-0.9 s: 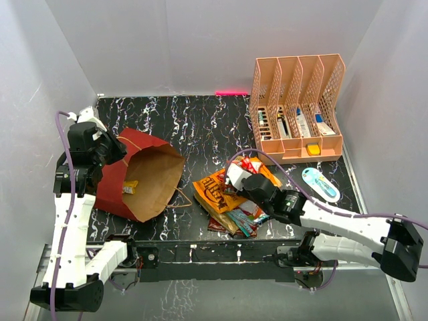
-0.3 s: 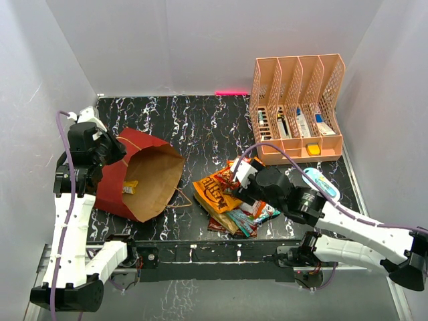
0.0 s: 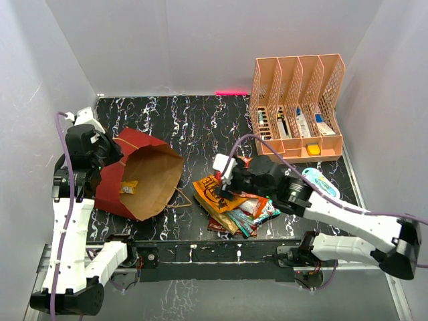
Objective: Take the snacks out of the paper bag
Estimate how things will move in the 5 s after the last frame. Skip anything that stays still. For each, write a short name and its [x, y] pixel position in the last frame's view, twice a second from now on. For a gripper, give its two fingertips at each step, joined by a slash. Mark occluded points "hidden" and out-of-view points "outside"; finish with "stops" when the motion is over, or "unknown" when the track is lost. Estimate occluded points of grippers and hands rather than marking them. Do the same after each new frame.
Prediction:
red paper bag: [137, 175] [136, 177] [136, 177] [136, 177] [136, 176] [137, 175] [138, 173] [141, 161] [146, 146] [150, 134] [150, 141]
small yellow snack packet: [128, 187] [125, 189] [124, 189] hidden hidden [126, 189] [144, 183] [171, 170] [199, 154] [222, 150] [218, 167]
robot's left gripper: [119, 147]/[119, 147] [115, 154]/[115, 154] [121, 151]/[121, 151] [122, 149]/[122, 149] [125, 149]/[125, 149] [123, 148]/[123, 148] [125, 145]/[125, 145] [142, 121]/[142, 121] [139, 92]/[139, 92] [122, 77]/[122, 77] [143, 98]/[143, 98]
robot's right gripper: [211, 186]/[218, 167] [155, 195]/[152, 178] [130, 195]/[126, 181] [120, 198]/[121, 178] [118, 189]/[121, 178] [128, 191]/[130, 185] [149, 190]/[152, 184] [187, 163]/[192, 157] [219, 146]/[226, 140] [228, 164]/[234, 159] [224, 181]/[230, 176]

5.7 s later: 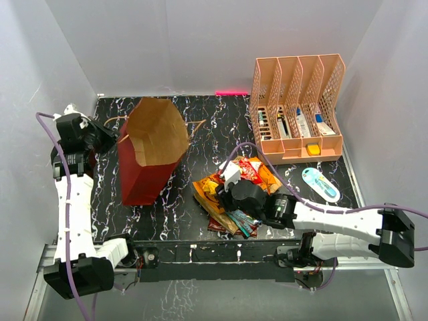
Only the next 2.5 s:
red paper bag: [151, 150] [141, 153] [132, 157] [124, 159] stops
robot's left gripper: [119, 134]/[119, 134] [101, 150]/[103, 149] [81, 156]/[94, 145] [62, 167]/[85, 146] [49, 147]/[74, 126] [96, 74]/[130, 76]
robot's right gripper: [217, 195]/[222, 190] [216, 196]/[226, 188] [202, 197]/[218, 181] [199, 180]/[220, 165] [205, 163]/[230, 152] [263, 82]/[295, 83]

